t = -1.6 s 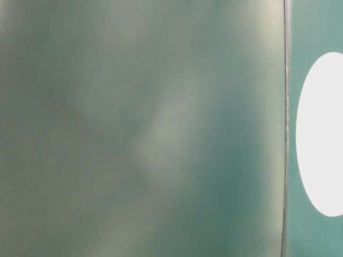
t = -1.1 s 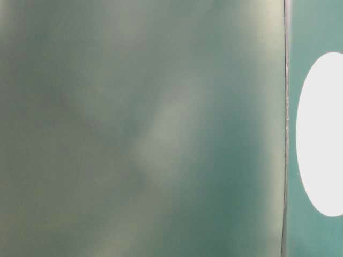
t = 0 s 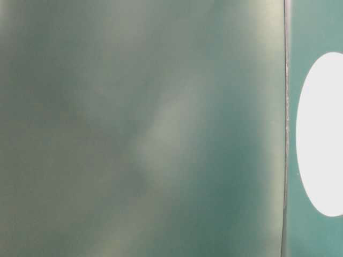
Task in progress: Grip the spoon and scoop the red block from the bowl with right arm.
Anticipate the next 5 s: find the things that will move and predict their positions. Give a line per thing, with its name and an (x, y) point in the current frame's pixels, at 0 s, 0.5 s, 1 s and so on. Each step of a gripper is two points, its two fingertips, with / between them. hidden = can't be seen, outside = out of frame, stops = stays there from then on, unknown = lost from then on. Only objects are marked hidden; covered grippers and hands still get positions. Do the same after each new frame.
red plastic spoon: hidden hidden (312, 16) (257, 25) (214, 41) (215, 60) (258, 71) (292, 71) (314, 66) (320, 74) (322, 102)
black robot gripper: outside outside outside outside outside (189, 21)/(194, 21) (214, 32)/(218, 32) (249, 42)/(250, 44) (279, 47)/(278, 51) (291, 58)/(290, 62) (291, 83)/(290, 87)

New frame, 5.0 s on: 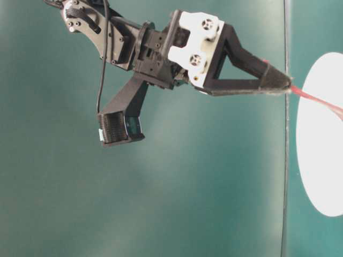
red plastic spoon: (322, 102) (320, 108) (319, 114) (317, 118) (311, 118) (297, 119) (275, 116) (248, 118) (228, 120) (215, 121) (203, 121)
small orange-red block: hidden hidden hidden (341, 177) (331, 173) (308, 166) (278, 161) (247, 164) (226, 166) (213, 167) (200, 168)
black robot gripper: (290, 84)/(290, 87) (288, 87)/(288, 91) (286, 90)/(286, 94) (284, 92)/(284, 95) (278, 84)/(277, 87) (263, 77)/(263, 81) (244, 70)/(244, 72) (219, 69)/(221, 70) (200, 70)/(203, 71) (187, 70)/(191, 72) (175, 71)/(178, 72)

